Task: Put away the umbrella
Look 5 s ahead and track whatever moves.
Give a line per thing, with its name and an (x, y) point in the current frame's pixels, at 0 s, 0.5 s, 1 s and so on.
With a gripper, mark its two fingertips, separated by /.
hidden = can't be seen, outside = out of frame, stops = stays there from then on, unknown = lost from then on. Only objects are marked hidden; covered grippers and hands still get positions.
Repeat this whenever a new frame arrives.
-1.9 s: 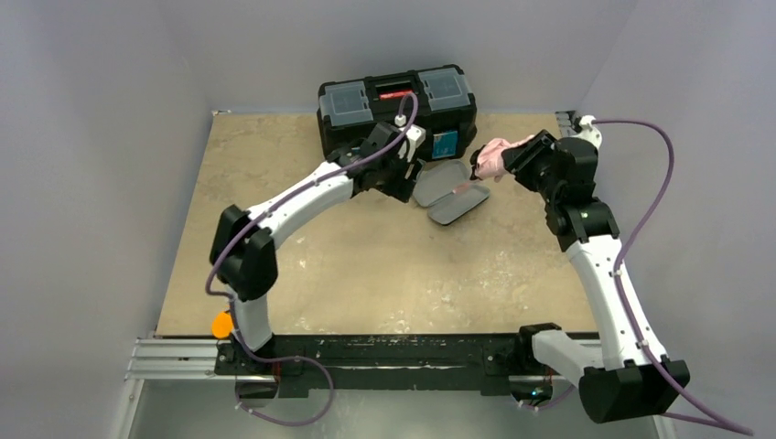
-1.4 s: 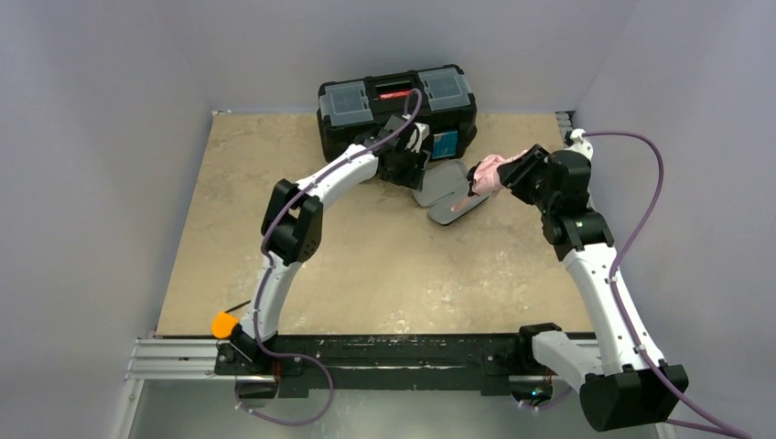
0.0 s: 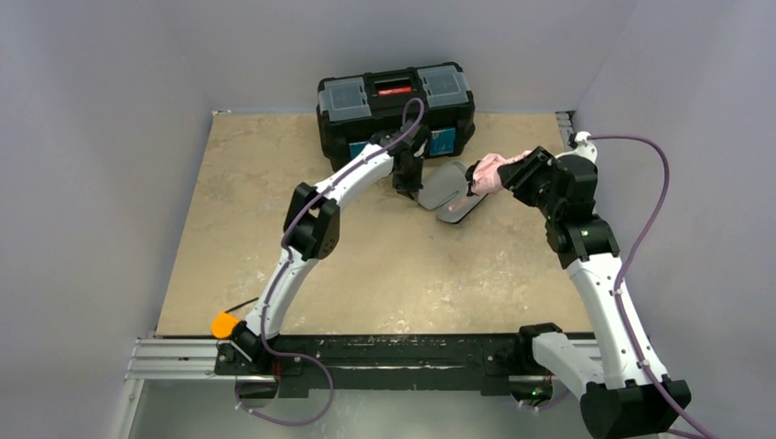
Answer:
pink folded umbrella: (497, 172) (495, 174) (486, 177) (474, 179) (447, 186) (413, 211) (410, 234) (407, 246) (405, 252) stops
black zip case with grey lining: (452, 192) (432, 201) (418, 206) (417, 210) (408, 225) (394, 243) stops
robot's left gripper: (413, 198)/(416, 198) (385, 220)/(387, 220) (372, 199)/(394, 202) (395, 213)/(402, 214) (383, 226)/(384, 226) (366, 244)/(369, 245) stops
robot's right gripper: (504, 169)/(515, 176) (503, 171)/(514, 178) (501, 175)/(511, 181) (476, 180)/(486, 183) (453, 181)/(465, 178) (412, 217)/(423, 207) (403, 235)/(411, 223) (398, 247)/(405, 235) (388, 274)/(412, 244) (387, 247)/(419, 248) (395, 250)/(421, 260)

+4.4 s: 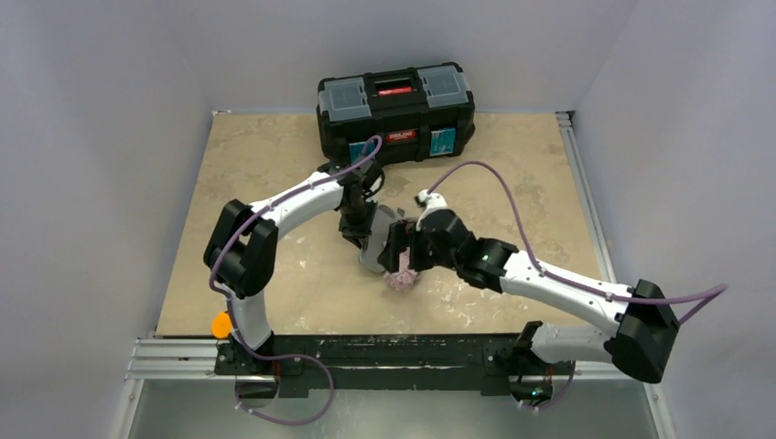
pink folded umbrella: (404, 256) (404, 256) (403, 256) (403, 249) (406, 240) (407, 249) stops
robot's left gripper: (362, 247)/(366, 247) (362, 247)/(366, 247) (363, 247)/(367, 247) (362, 249)/(364, 249) (360, 250)/(362, 250) (362, 251)/(364, 251) (360, 251)/(362, 251) (339, 230)/(346, 231) (334, 228)/(336, 228) (360, 231)/(361, 232) (382, 238)/(383, 238)
robot's right gripper: (380, 259)/(412, 253) (396, 248)/(423, 257) (393, 254)/(413, 263) (400, 252)/(411, 257) (403, 237)/(415, 241) (403, 250)/(414, 253) (397, 250)/(418, 257) (403, 231)/(432, 239) (446, 255)/(450, 256) (430, 247)/(434, 248) (422, 244)/(425, 245)

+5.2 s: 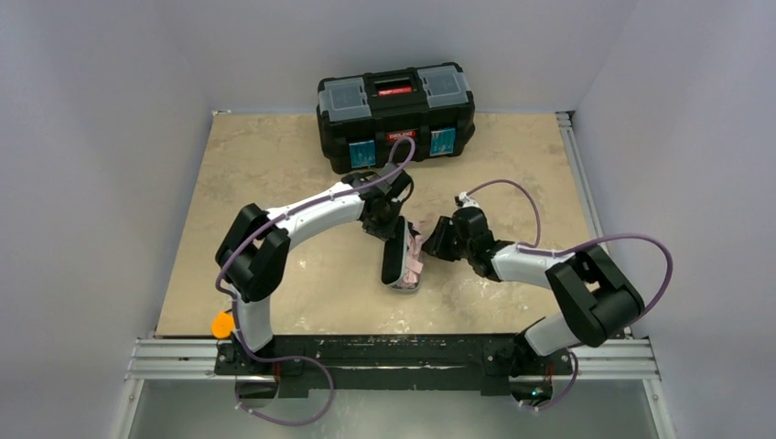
robot's left gripper: (385, 239)/(387, 240) (387, 240)/(388, 241) (392, 237)/(393, 237) (403, 241)/(404, 241) (404, 243)/(406, 243) (405, 242)/(406, 243) (365, 243)/(396, 249) (373, 257)/(402, 252) (380, 254)/(404, 249) (388, 255)/(407, 252) (386, 257)/(403, 255)
robot's right gripper: (422, 246)/(429, 248) (422, 227)/(442, 235) (413, 233)/(428, 244) (411, 233)/(425, 245) (409, 233)/(425, 245) (412, 240)/(415, 243) (412, 241)/(416, 244) (413, 240)/(416, 243) (414, 235)/(416, 237) (410, 232)/(410, 233) (411, 230)/(422, 237)

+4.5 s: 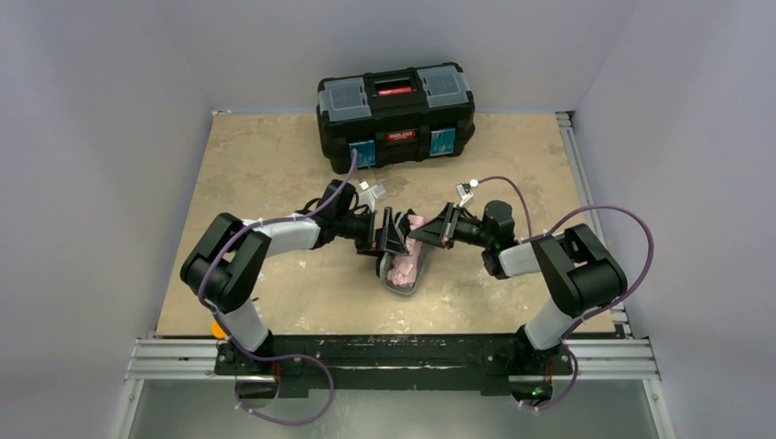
pink folded umbrella: (407, 251) (410, 255) (414, 258) (418, 264) (418, 266) (418, 266) (419, 267) (420, 269) (421, 269) (422, 271) hidden
black zip case with grey lining: (403, 253) (405, 256) (408, 259) (410, 264) (409, 266) (411, 266) (413, 268) (416, 269) (417, 270) (419, 272) (422, 275)
robot's left gripper: (388, 255)/(407, 252) (386, 256)/(403, 255) (389, 255)/(406, 258) (386, 257)/(409, 269) (368, 227)/(382, 231) (375, 234)/(386, 237) (400, 244)/(410, 248) (405, 249)/(414, 253) (408, 250)/(416, 254) stops
robot's right gripper: (410, 232)/(410, 233) (411, 231)/(423, 237) (418, 241)/(436, 249) (428, 241)/(446, 253) (440, 241)/(458, 252) (436, 260)/(454, 273) (430, 256)/(442, 270) (430, 252)/(440, 265) (430, 248)/(446, 261) (429, 249)/(447, 263) (425, 244)/(436, 255)

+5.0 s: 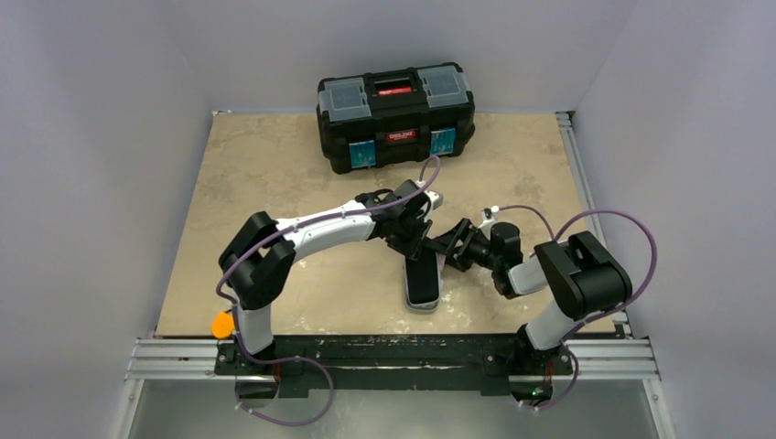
pink folded umbrella: hidden hidden hidden hidden hidden (411, 281) (415, 276) (417, 263) (416, 246) (419, 246) (424, 246)
black zip case with grey lining: (422, 275) (420, 275) (412, 288) (412, 290) (410, 287) (408, 281) (412, 277) (414, 265) (412, 249) (416, 249) (420, 248)
robot's left gripper: (411, 254)/(417, 257) (406, 253)/(419, 260) (377, 261)/(411, 265) (383, 275)/(413, 267) (398, 281)/(421, 267) (402, 280)/(423, 267) (417, 271)/(426, 265) (414, 265)/(423, 259) (418, 245)/(427, 241) (426, 245)/(434, 242) (426, 238)/(446, 233)
robot's right gripper: (426, 245)/(435, 255) (422, 248)/(429, 254) (415, 259)/(422, 264) (417, 261)/(424, 267) (418, 259)/(424, 266) (420, 252)/(423, 257) (425, 248)/(427, 252) (429, 223)/(445, 229) (425, 228)/(437, 232) (427, 222)/(431, 225) (432, 220)/(432, 220)

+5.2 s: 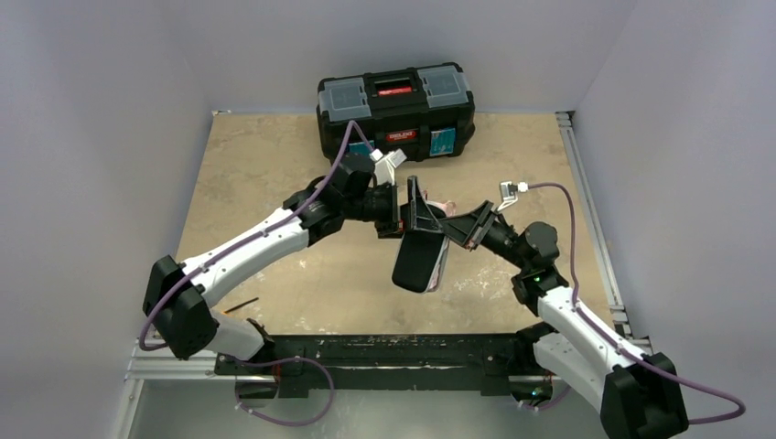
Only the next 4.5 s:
pink folded umbrella: (426, 246) (427, 242) (428, 240) (428, 241) (428, 238) (426, 234) (425, 222) (434, 210) (447, 210) (438, 201)
black zip case with grey lining: (422, 247) (424, 245) (426, 245) (426, 245) (425, 242) (424, 238) (424, 225) (432, 213) (445, 212) (436, 204)
robot's left gripper: (416, 235)/(441, 229) (352, 201)/(385, 215) (370, 223)/(386, 256) (399, 223)/(406, 245) (403, 224)/(408, 241) (407, 232)/(407, 234) (408, 257)/(409, 259) (420, 264)/(421, 266) (438, 255)/(450, 272) (372, 225)/(395, 243)
robot's right gripper: (432, 221)/(432, 222) (424, 214)/(425, 214) (425, 214)/(427, 214) (424, 213)/(426, 214) (423, 210)/(425, 211) (423, 210)/(425, 210) (424, 190)/(427, 192) (436, 187)/(440, 191) (453, 186)/(457, 191) (439, 172)/(442, 174)

